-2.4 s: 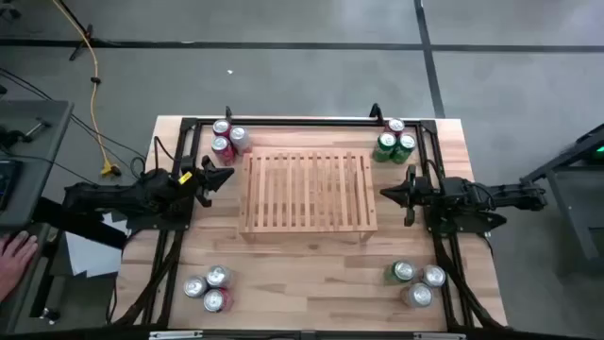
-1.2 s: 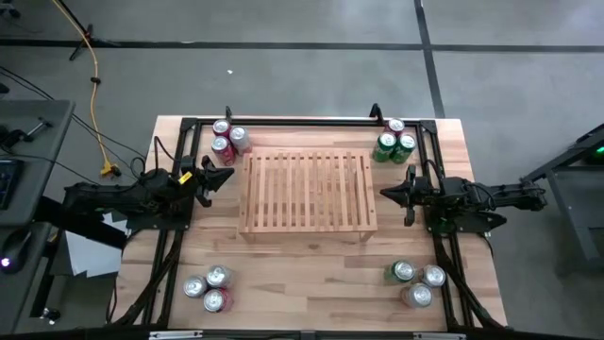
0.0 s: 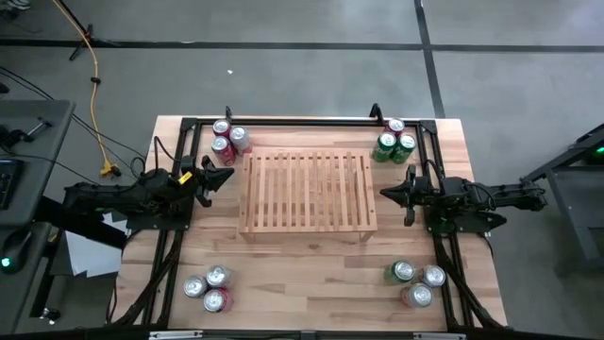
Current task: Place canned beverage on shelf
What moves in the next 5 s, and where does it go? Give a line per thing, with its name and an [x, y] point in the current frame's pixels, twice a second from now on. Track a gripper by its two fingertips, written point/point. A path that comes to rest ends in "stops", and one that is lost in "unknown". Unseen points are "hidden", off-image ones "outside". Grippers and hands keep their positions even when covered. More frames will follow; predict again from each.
robot's right gripper: [379, 192]/[379, 192] [379, 192]/[379, 192] [379, 192]/[379, 192] [380, 190]/[380, 190] [411, 150]/[411, 150] [415, 132]/[412, 131] [381, 112]/[400, 113] [377, 131]/[396, 129] [377, 142]/[395, 138] [368, 147]/[387, 142] [370, 146]/[386, 142]

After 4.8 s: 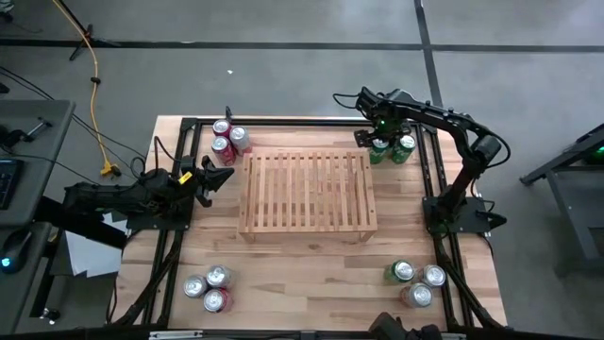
red soda can: hidden hidden hidden [393, 132] [393, 132] [393, 131] [389, 122] [370, 103] [356, 145] [343, 192] [341, 181]
robot's right gripper: [370, 146]/[386, 142] [370, 146]/[386, 142] [369, 134]/[390, 129] [387, 125]/[409, 124] [384, 129]/[405, 129] [385, 131]/[402, 132] [387, 115]/[403, 115] [360, 100]/[371, 91] [363, 164]/[360, 144] [346, 198]/[345, 178] [339, 169]/[348, 152]

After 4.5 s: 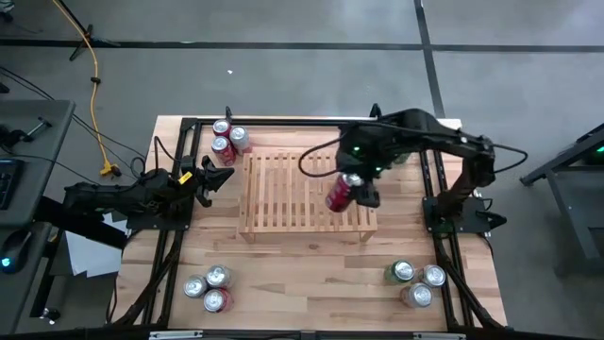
red soda can: [343, 192] [341, 181] [339, 170] [337, 167] [335, 169] [334, 171] stops
robot's right gripper: [346, 198]/[345, 178] [339, 169]/[348, 152] [339, 170]/[348, 155] [335, 175]/[345, 159] [335, 175]/[345, 159] [332, 178]/[342, 162] [330, 178]/[340, 162] [332, 182]/[341, 164] [332, 185]/[342, 164] [338, 180]/[347, 159] [354, 157]/[364, 135]

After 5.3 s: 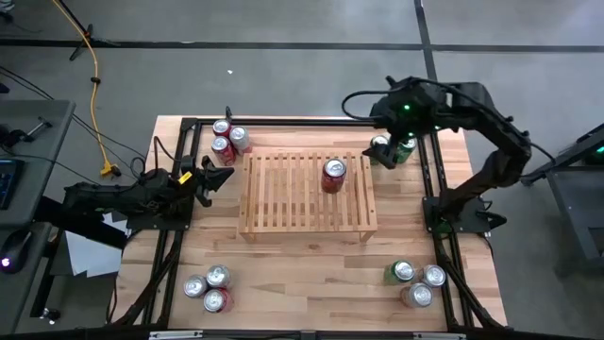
red soda can: [333, 176] [333, 176] [333, 176] [333, 176] [333, 176] [333, 176] [333, 176] [333, 176] [334, 175] [340, 183] [341, 161]
robot's left gripper: [234, 170]/[234, 170] [234, 170]/[234, 170] [234, 169]/[234, 169] [233, 166]/[233, 166] [221, 148]/[219, 156] [232, 136]/[237, 154] [229, 124]/[236, 142] stops
robot's right gripper: [365, 153]/[375, 129] [367, 173]/[375, 158] [373, 154]/[375, 143] [373, 153]/[375, 143] [373, 153]/[374, 143] [364, 177]/[369, 163] [351, 190]/[357, 169] [331, 190]/[337, 167] [326, 183]/[333, 165] [338, 196]/[331, 178] [336, 168]/[340, 152]

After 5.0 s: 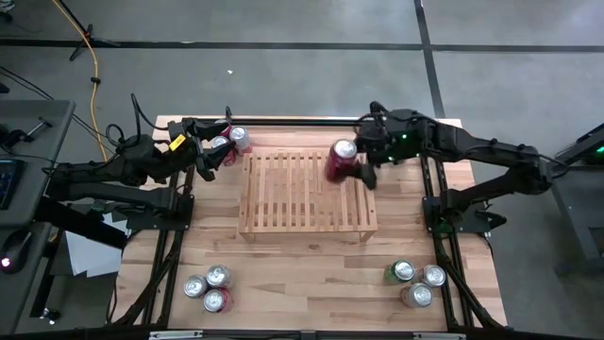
red soda can: [341, 161] [350, 153] [360, 146] [357, 150] stops
robot's left gripper: [229, 124]/[236, 141] [229, 124]/[236, 141] [229, 124]/[236, 141] [229, 124]/[236, 141] [229, 124]/[236, 141] [229, 124]/[236, 141] [229, 124]/[236, 141] [225, 119]/[235, 129] [194, 141]/[214, 143] [205, 141]/[224, 141] [213, 142]/[231, 143]
robot's right gripper: [336, 168]/[340, 152] [343, 159]/[354, 145] [350, 151]/[362, 140] [347, 155]/[360, 144] [345, 158]/[361, 143] [356, 152]/[370, 137] [366, 149]/[367, 130] [364, 148]/[362, 130] [358, 151]/[356, 133] stops

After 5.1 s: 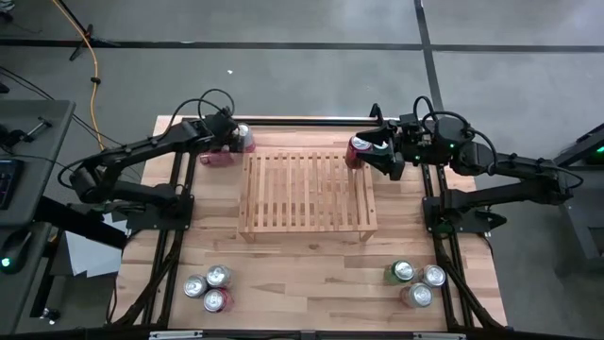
red soda can: [216, 159] [210, 162] [210, 163] [209, 164] [216, 163] [234, 161] [252, 158] [270, 160] [285, 168] [301, 176] [311, 181]
robot's left gripper: [213, 142]/[231, 143] [212, 148]/[229, 155] [206, 151]/[216, 166] [208, 152]/[212, 169] [206, 156]/[211, 170] [206, 141]/[215, 154] [243, 123]/[240, 138] [297, 173]/[283, 189] [316, 177]/[307, 193] [317, 175]/[309, 192] [313, 169]/[305, 188]
robot's right gripper: [356, 153]/[355, 136] [356, 153]/[355, 136] [356, 153]/[355, 136] [356, 153]/[355, 136] [356, 153]/[355, 136] [356, 153]/[355, 136] [357, 145]/[354, 129] [333, 163]/[329, 139] [311, 180]/[309, 154] [308, 187]/[306, 164] [314, 180]/[312, 162]

